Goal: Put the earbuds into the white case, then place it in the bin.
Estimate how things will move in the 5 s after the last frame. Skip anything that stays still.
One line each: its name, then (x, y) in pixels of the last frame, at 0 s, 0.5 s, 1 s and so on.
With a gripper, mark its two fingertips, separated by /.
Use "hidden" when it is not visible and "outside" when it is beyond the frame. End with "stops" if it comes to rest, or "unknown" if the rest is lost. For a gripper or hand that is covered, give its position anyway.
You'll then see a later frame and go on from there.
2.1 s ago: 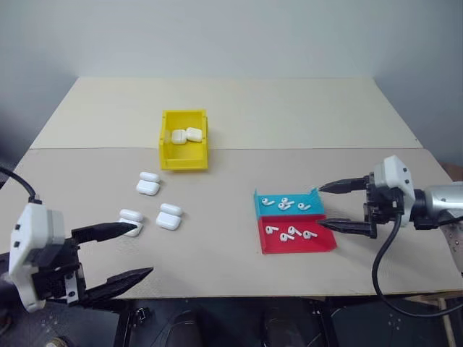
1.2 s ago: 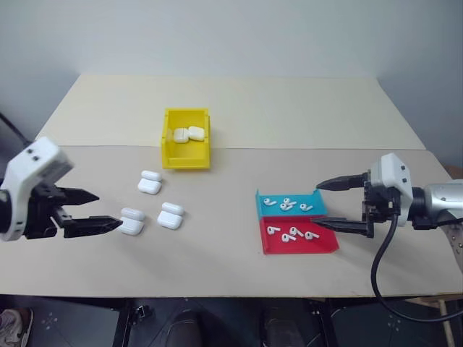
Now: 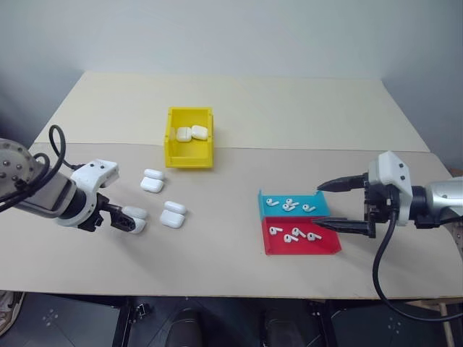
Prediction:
white earbud case: (132, 220) (132, 220) (132, 220) (132, 213) (133, 174) (151, 166) (185, 200) (219, 234) (231, 246) stops
left gripper: (122, 209)/(135, 227) (129, 211)/(142, 227) (133, 214)/(146, 229) (135, 208)/(148, 222) (128, 173)/(149, 188) (144, 166)/(166, 185) (179, 189)/(197, 224) (214, 212)/(228, 263) (228, 220)/(239, 275) stops
right gripper: (317, 188)/(312, 221) (317, 188)/(312, 222) (317, 189)/(312, 222) (317, 190)/(313, 223) (320, 191)/(314, 225) (320, 194)/(313, 226) (318, 207)/(314, 232) (317, 220)/(314, 238) (315, 227)/(313, 241) stops

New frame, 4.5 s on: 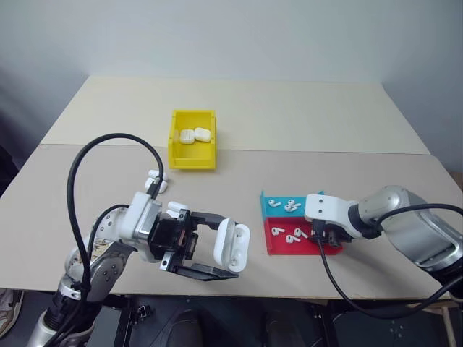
white earbud case: (232, 246) (233, 247) (234, 248) (235, 248) (236, 247) (233, 236) (221, 193) (221, 175) (226, 180) (237, 184) (237, 184)
white earbud: (317, 238) (317, 238) (317, 238) (317, 238) (317, 238) (319, 241) hidden (257, 137) (245, 145) (245, 158) (248, 157)
left gripper: (229, 220)/(239, 275) (231, 222)/(239, 277) (232, 224)/(240, 278) (233, 223)/(241, 278) (234, 222)/(242, 276) (231, 213)/(240, 264) (215, 181)/(230, 220) (215, 166)/(228, 201) (221, 171)/(233, 206) (231, 174)/(243, 210) (232, 175)/(243, 210)
right gripper: (313, 228)/(310, 239) (315, 229)/(313, 240) (316, 230)/(315, 240) (316, 232)/(315, 240) (315, 233)/(315, 240) (312, 225)/(313, 229) (295, 175)/(295, 179) (256, 128)/(252, 138) (243, 136)/(239, 148) (243, 148)/(239, 161) (246, 147)/(242, 159)

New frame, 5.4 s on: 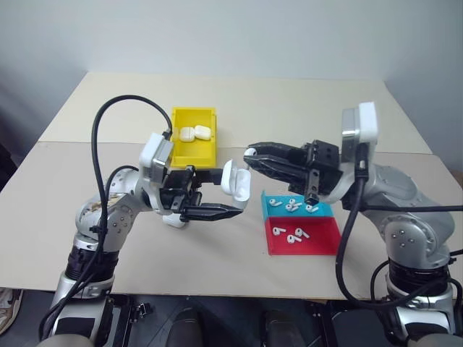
white earbud case: (237, 184) (237, 184) (238, 182) (239, 180) (235, 192) (229, 210) (236, 213) (240, 210) (237, 209) (235, 198) (233, 185)
white earbud: (250, 155) (248, 155) (246, 162) (245, 171) (241, 183) (237, 200) (244, 202) (247, 199) (244, 198) (242, 188) (239, 175)
white earbud: (311, 209) (311, 209) hidden (311, 209) (311, 209) (311, 209) (311, 209) (311, 209) (307, 207) (299, 172) (290, 128)
left gripper: (232, 175)/(244, 210) (232, 174)/(245, 210) (233, 173)/(245, 207) (234, 172)/(246, 205) (230, 181)/(241, 218) (226, 194)/(236, 237) (231, 196)/(243, 239) (236, 194)/(247, 236) (233, 193)/(245, 236) (231, 184)/(243, 224) (229, 173)/(242, 210)
right gripper: (248, 146)/(244, 158) (247, 145)/(242, 158) (244, 152)/(239, 166) (245, 147)/(237, 189) (267, 162)/(264, 193) (287, 181)/(291, 200) (300, 191)/(306, 208) (302, 195)/(309, 212) (304, 202)/(307, 210) (298, 166)/(296, 176) (292, 121)/(284, 134)

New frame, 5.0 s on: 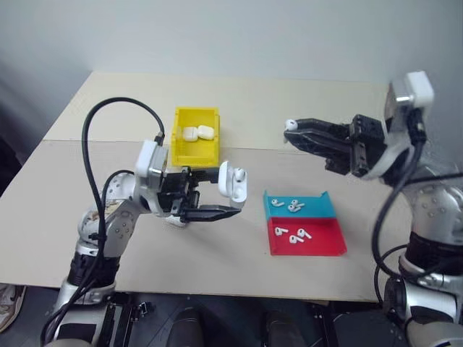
white earbud case: (233, 185) (239, 181) (245, 183) (252, 184) (254, 183) (259, 181) (265, 185) (259, 179) (261, 179) (263, 181) (249, 163)
white earbud: (239, 175) (245, 171) (251, 172) (258, 173) (259, 173) (265, 172) (271, 176) (264, 170) (266, 170) hidden hidden
white earbud: (290, 128) (275, 157) (264, 172) (258, 185) (260, 187) (265, 188) (271, 191) (265, 184) (266, 184) hidden hidden
left gripper: (229, 173)/(242, 210) (234, 170)/(247, 206) (241, 172)/(253, 207) (248, 174)/(260, 210) (250, 173)/(261, 207) (255, 171)/(266, 208) (261, 175)/(271, 210) (255, 171)/(265, 203) (257, 171)/(268, 203) (258, 169)/(266, 200) (245, 154)/(255, 186)
right gripper: (292, 121)/(284, 134) (277, 148)/(270, 163) (266, 163)/(259, 178) (260, 176)/(253, 192) (262, 178)/(262, 213) (294, 145)/(292, 149) (235, 149)/(236, 153) (265, 173)/(266, 176) (244, 140)/(245, 144) (248, 166)/(250, 170) (295, 141)/(294, 145)

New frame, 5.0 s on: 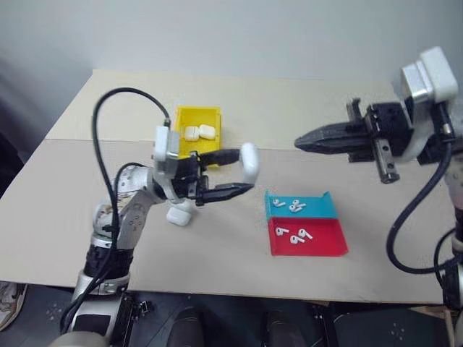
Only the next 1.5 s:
white earbud case: (249, 163) (225, 154) (203, 151) (194, 150)
left gripper: (245, 154)/(255, 186) (217, 141)/(234, 158) (192, 133)/(216, 134) (181, 124)/(211, 119)
right gripper: (295, 141)/(294, 145) (286, 144)/(285, 148) (272, 139)/(271, 142) (268, 135)/(267, 139)

